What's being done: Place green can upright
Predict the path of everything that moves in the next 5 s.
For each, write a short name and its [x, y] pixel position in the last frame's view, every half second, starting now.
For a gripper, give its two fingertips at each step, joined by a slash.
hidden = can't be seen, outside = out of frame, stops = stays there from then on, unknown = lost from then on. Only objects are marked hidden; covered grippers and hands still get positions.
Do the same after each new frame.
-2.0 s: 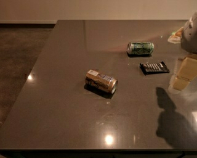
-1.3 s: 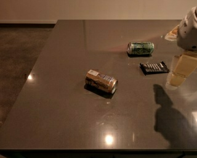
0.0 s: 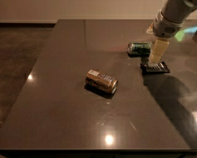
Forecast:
green can: [140, 48] [140, 48] [140, 48] [140, 48] [140, 48] [140, 48] [140, 48] [141, 47] [139, 41] [135, 34] [131, 30]
robot gripper: [151, 64]/[147, 32] [150, 61]/[146, 32] [148, 60]/[145, 32] [145, 60]/[142, 33] [143, 59]/[139, 33] [142, 57]/[139, 37] [141, 55]/[140, 40] [142, 52]/[140, 39] [140, 47]/[138, 33] [138, 40]/[133, 25] [135, 37]/[128, 20]

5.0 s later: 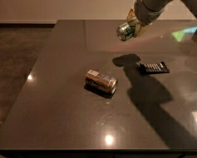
green can: [131, 30] [125, 31] [122, 32] [120, 33] [119, 32] [120, 29] [120, 28] [121, 26] [122, 26] [121, 27] [119, 31]
robot gripper: [135, 37]/[128, 20] [130, 38]/[121, 21] [127, 40]/[117, 23] [125, 39]/[114, 25] [124, 36]/[113, 26] [125, 32]/[113, 24] [125, 31]/[113, 23] [127, 27]/[114, 23] [127, 25]/[114, 24] [127, 26]/[113, 26] [126, 29]/[112, 31]

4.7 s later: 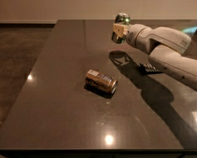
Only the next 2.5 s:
green can: [121, 28] [119, 33] [117, 37] [116, 40] [115, 42] [114, 44]
robot gripper: [127, 26]/[113, 27] [125, 30]/[112, 33] [123, 34]/[110, 38] [122, 36]/[109, 41] [121, 38]/[108, 44] [120, 40]/[107, 45]

